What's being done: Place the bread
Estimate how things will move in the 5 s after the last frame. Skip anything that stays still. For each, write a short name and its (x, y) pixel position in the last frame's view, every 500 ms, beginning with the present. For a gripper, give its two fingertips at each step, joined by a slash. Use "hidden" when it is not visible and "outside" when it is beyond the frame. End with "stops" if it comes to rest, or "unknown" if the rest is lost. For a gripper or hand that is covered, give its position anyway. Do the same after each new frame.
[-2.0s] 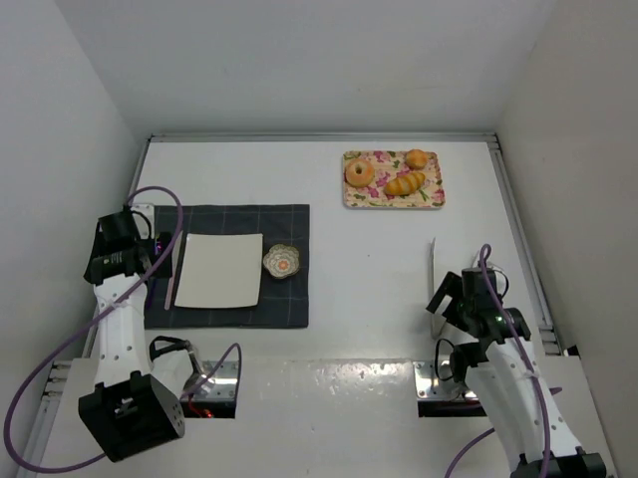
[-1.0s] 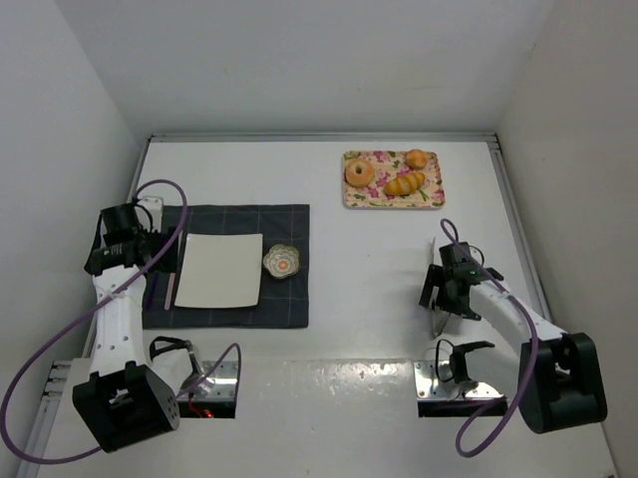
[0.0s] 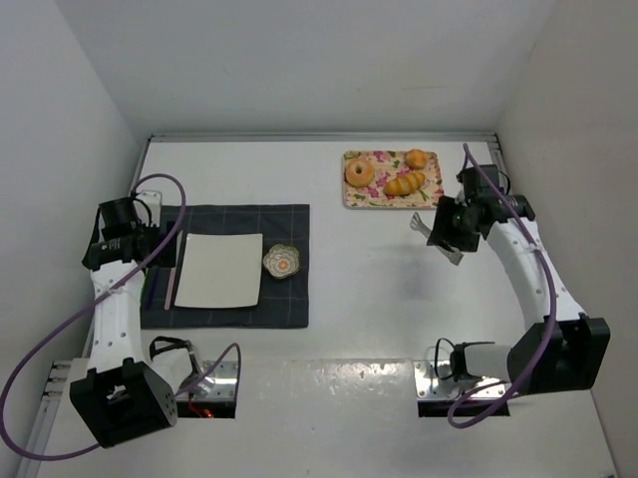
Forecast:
metal tongs: (437, 239) (412, 218) (382, 174) (380, 177) (381, 180) (366, 179) (256, 226) (239, 249) (234, 256) (253, 239) (331, 185)
bagel: (359, 172) (359, 172) (359, 172) (359, 172) (362, 167) (345, 163) (223, 215) (204, 234) (198, 246) (202, 260) (202, 260)
robot's left gripper: (130, 256)/(170, 258) (131, 250)/(170, 251) (128, 240)/(167, 241) (132, 241)/(170, 241) (131, 240)/(169, 240) (119, 244)/(158, 242) (106, 268)/(147, 264) (105, 270)/(146, 266) (106, 270)/(147, 266) (106, 267)/(147, 264) (104, 251)/(145, 250)
robot's right gripper: (430, 243)/(448, 247) (405, 222)/(421, 223) (377, 176)/(392, 177) (377, 182)/(391, 184) (379, 189)/(383, 190) (379, 167)/(383, 168) (239, 225)/(243, 223) (244, 259)/(248, 257) (234, 265)/(243, 260) (237, 254)/(250, 247) (362, 174)/(377, 175)

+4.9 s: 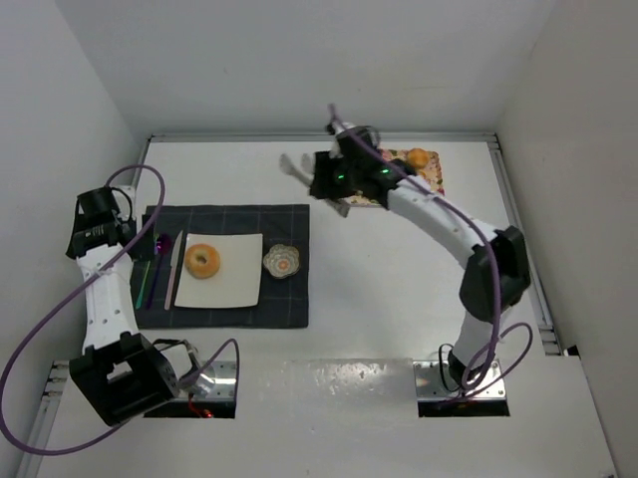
metal tongs: (315, 185) (388, 183) (409, 185) (406, 186) (393, 182) (304, 205) (270, 242) (285, 213) (371, 179) (417, 175) (421, 171)
striped croissant: (405, 183) (405, 183) (405, 183) (403, 181) (385, 173) (277, 200) (246, 249) (236, 264) stops
robot's left gripper: (101, 257)/(143, 255) (132, 222)/(170, 226) (146, 224)/(181, 229) (146, 228)/(181, 234) (142, 229)/(178, 235) (119, 244)/(157, 245) (113, 260)/(152, 259) (115, 261)/(154, 261) (113, 251)/(152, 251) (116, 250)/(154, 250) (117, 246)/(155, 246)
robot's right gripper: (311, 191)/(326, 189) (408, 184)/(425, 189) (401, 187)/(419, 197) (399, 188)/(408, 195) (398, 174)/(404, 177) (298, 215)/(304, 212) (265, 266)/(272, 259) (267, 237)/(279, 226) (390, 171)/(407, 170) (407, 186)/(424, 187) (412, 179)/(430, 180)

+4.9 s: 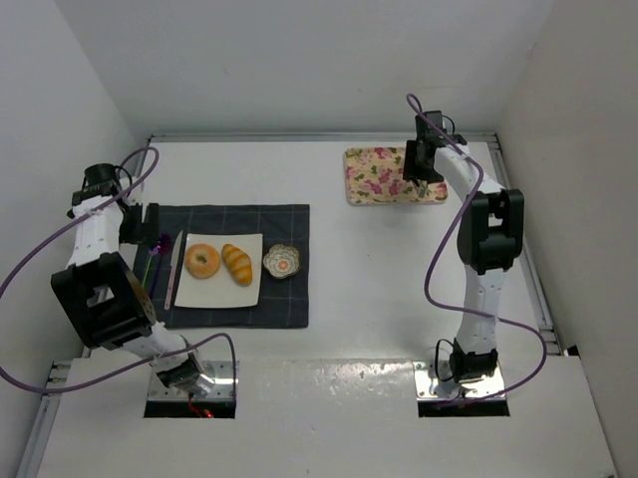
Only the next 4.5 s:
metal tongs: (421, 171) (421, 171) (423, 171) (394, 175) (314, 230) (255, 295) (253, 287) (351, 276) (440, 275) (444, 284)
small round bun: hidden hidden hidden hidden (284, 210) (213, 291) (211, 297) stops
robot's left gripper: (116, 247)/(154, 246) (119, 248)/(156, 247) (120, 247)/(157, 246) (121, 248)/(158, 246) (111, 269)/(150, 266) (108, 281)/(149, 280) (111, 281)/(151, 281) (113, 283)/(153, 283) (116, 287)/(155, 286) (118, 288)/(157, 287)
robot's right gripper: (411, 179)/(428, 180) (415, 174)/(433, 176) (419, 174)/(427, 175) (411, 167)/(420, 168) (282, 246)/(289, 240) (258, 308)/(262, 300) (253, 305)/(262, 289) (353, 233)/(370, 226) (431, 286)/(449, 288) (429, 285)/(462, 294)

